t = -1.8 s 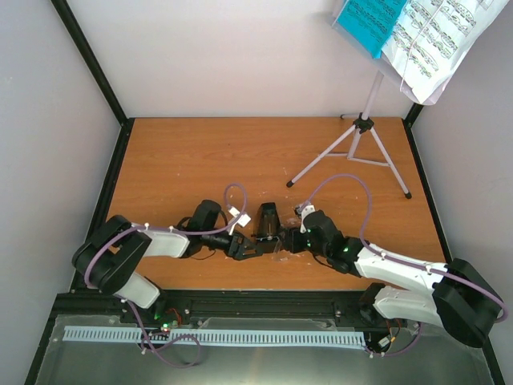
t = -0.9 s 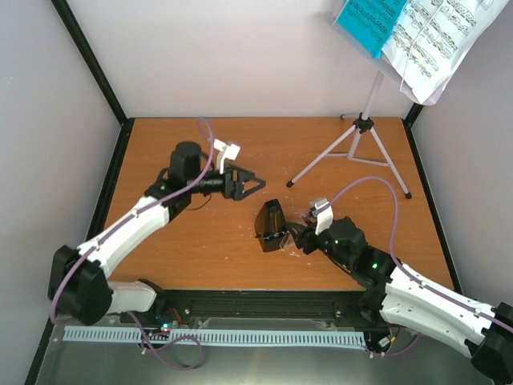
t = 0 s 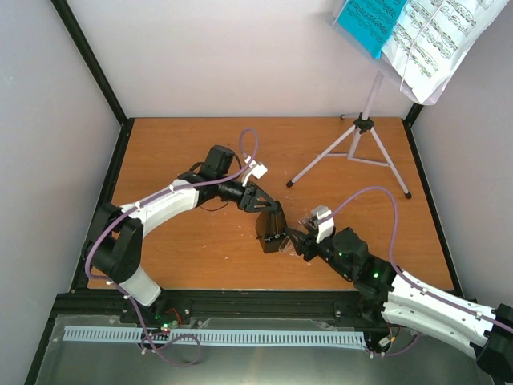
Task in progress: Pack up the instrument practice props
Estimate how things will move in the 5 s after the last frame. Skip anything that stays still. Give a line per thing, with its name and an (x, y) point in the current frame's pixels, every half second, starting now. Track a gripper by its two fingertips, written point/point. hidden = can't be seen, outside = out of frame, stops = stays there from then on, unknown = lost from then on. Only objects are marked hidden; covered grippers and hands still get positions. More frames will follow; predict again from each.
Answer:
clear plastic metronome cover: (292, 238) (281, 231) (277, 227) (276, 228) (274, 230) (273, 232) (275, 229) (275, 228) stops
robot's left gripper: (273, 203)/(277, 208) (274, 204)/(277, 209) (274, 204)/(277, 209) (274, 204)/(277, 209) (274, 204)/(277, 209) (274, 204)/(277, 209) (274, 204)/(277, 208) (274, 203)/(277, 208) (267, 196)/(271, 203) (255, 179)/(264, 192) (264, 185)/(273, 210)
robot's right gripper: (288, 228)/(301, 220) (274, 230)/(289, 219) (272, 222)/(288, 214) (269, 221)/(286, 213) (269, 227)/(285, 219) (269, 228)/(285, 220) (270, 225)/(287, 218) (269, 223)/(286, 217) (267, 223)/(285, 216) (262, 231)/(290, 218) (285, 211)/(314, 196)

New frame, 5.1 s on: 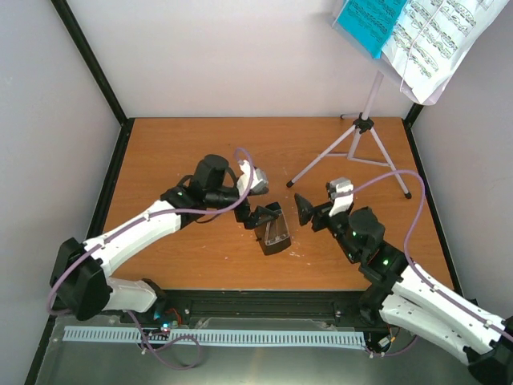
black metronome: (273, 229) (274, 232) (269, 225) (268, 219) (273, 219) (277, 218) (275, 218) (276, 218) (281, 212) (284, 207) (284, 205)
clear plastic metronome cover: (276, 225) (278, 228) (274, 220) (275, 213) (281, 211) (287, 209) (286, 209) (287, 209) (290, 202) (293, 196) (292, 193)
robot's left gripper: (269, 192)/(278, 217) (276, 208)/(284, 227) (274, 206)/(282, 219) (249, 183)/(265, 190) (255, 202)/(277, 212) (258, 199)/(278, 210) (262, 188)/(278, 207) (275, 196)/(284, 218) (276, 193)/(283, 204) (278, 185)/(287, 193) (277, 184)/(287, 192)
robot's right gripper: (296, 195)/(326, 185) (310, 204)/(338, 201) (315, 211)/(343, 210) (309, 218)/(336, 216) (305, 222)/(331, 219) (283, 244)/(307, 232) (274, 243)/(298, 228) (281, 235)/(305, 222) (279, 232)/(304, 223) (274, 234)/(299, 227) (276, 234)/(301, 227)

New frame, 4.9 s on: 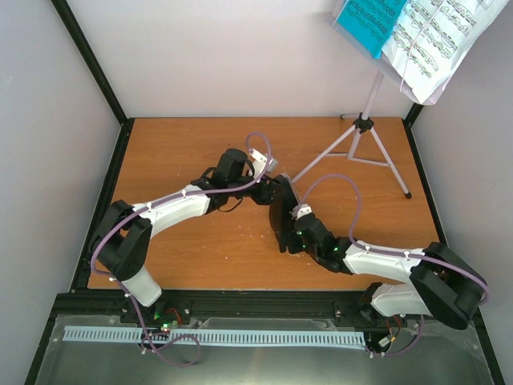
black metronome: (285, 205) (283, 204) (280, 209) (280, 216) (276, 215) (253, 210) (248, 209) (242, 211) (218, 202) (203, 197) (203, 197)
clear plastic metronome cover: (293, 193) (291, 191) (290, 197) (292, 206) (286, 206) (260, 205) (254, 205) (246, 207) (217, 198) (201, 192) (200, 192)
robot's left gripper: (278, 185)/(287, 192) (277, 183)/(286, 190) (277, 188)/(285, 198) (277, 192)/(289, 215) (251, 156)/(270, 176) (226, 146)/(249, 162) (217, 148)/(241, 165) (219, 150)/(242, 169) (215, 149)/(239, 168) stops
robot's right gripper: (276, 234)/(301, 227) (283, 232)/(293, 229) (279, 224)/(303, 218) (310, 219)/(331, 221) (293, 223)/(311, 221) (250, 234)/(264, 226) (266, 215)/(283, 205) (247, 218)/(257, 204) (225, 225)/(234, 215) (219, 219)/(237, 201) (314, 163)/(344, 162)

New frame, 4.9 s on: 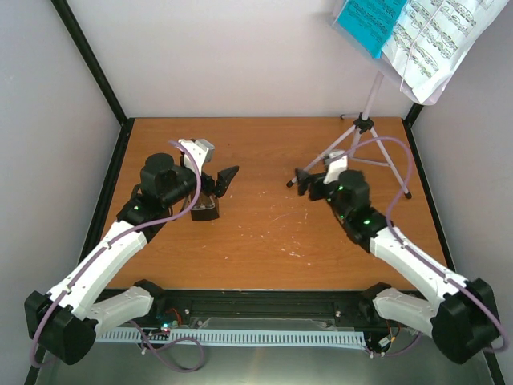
pale pink tripod music stand: (386, 84) (386, 84) (386, 84) (385, 86) (371, 93) (335, 104) (312, 110) (312, 110) (312, 110) (312, 110) (291, 111)
blue sheet of music: (372, 19) (372, 19) (372, 19) (369, 21) (350, 28) (303, 41) (273, 48) (273, 48) (273, 48) (273, 48) (250, 50)
white sheet of music: (438, 40) (438, 40) (438, 40) (437, 42) (429, 46) (398, 53) (375, 55) (375, 55) (375, 55) (376, 55) (353, 55)
robot's left gripper: (212, 149)/(237, 168) (215, 151)/(239, 170) (218, 153)/(241, 173) (218, 153)/(241, 173) (216, 153)/(240, 172) (219, 154)/(241, 175) (243, 167)/(258, 186) (268, 189)/(282, 199) (284, 179)/(295, 185) (291, 180)/(293, 181) (277, 181)/(279, 182)
robot's right gripper: (295, 170)/(324, 165) (352, 133)/(379, 138) (361, 101)/(380, 101) (367, 92)/(373, 91) (355, 101)/(360, 99) (302, 125)/(305, 122) (286, 136)/(297, 123) (303, 137)/(325, 125) (318, 158)/(343, 151) (320, 172)/(343, 165) (317, 175)/(338, 170)

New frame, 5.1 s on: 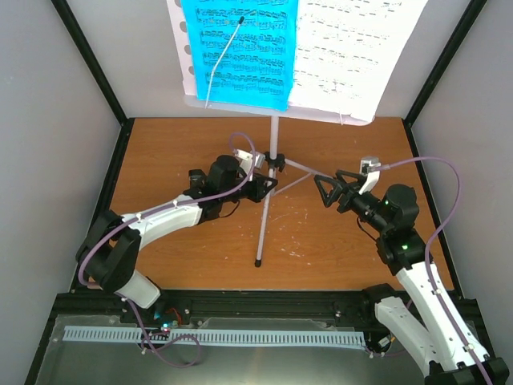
pale pink tripod music stand: (283, 111) (294, 109) (299, 108) stops
blue sheet of music: (242, 51) (263, 51) (271, 51) (271, 51) (271, 51) (271, 51) (270, 51) (271, 52) (280, 55) (374, 70) (301, 162)
white sheet of music: (345, 55) (360, 49) (366, 47) stops
robot's left gripper: (274, 181)/(277, 182) (295, 177)/(299, 177) (251, 170)/(268, 173) (198, 155)/(212, 165) (189, 111)/(198, 133) (227, 87)/(233, 101) (242, 69)/(248, 80) (260, 66)/(263, 71) (258, 68)/(259, 68) (252, 64)/(259, 77) (237, 122)/(245, 156)
robot's right gripper: (316, 176)/(337, 172) (320, 177)/(342, 178) (307, 185)/(324, 177) (301, 181)/(314, 156) (310, 93)/(335, 79) (305, 76)/(326, 69) (296, 63)/(308, 58) (296, 59)/(303, 55) (305, 61)/(306, 60) (384, 105)/(385, 105) (315, 177)/(316, 176)

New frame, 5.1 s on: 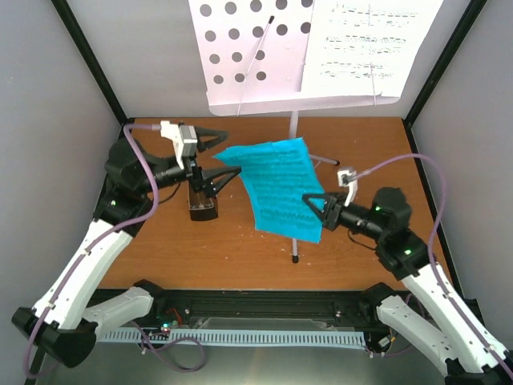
blue sheet of music: (278, 188) (268, 215) (261, 228) (245, 228) stops
robot's left gripper: (228, 134)/(241, 167) (186, 150)/(217, 167) (176, 146)/(209, 161) (176, 146)/(209, 161) (177, 147)/(210, 161) (190, 145)/(217, 158) (187, 100)/(205, 120) (266, 80)/(284, 96) (286, 78)/(309, 88) (295, 81)/(315, 88) (308, 83)/(323, 89)
robot's right gripper: (304, 195)/(304, 195) (282, 225)/(282, 225) (272, 233)/(272, 233) (255, 231)/(264, 232) (270, 209)/(296, 208) (332, 175)/(359, 183) (383, 133)/(413, 139) (362, 88)/(385, 87) (364, 55)/(384, 53) (358, 56)/(375, 54) (357, 57)/(372, 55)

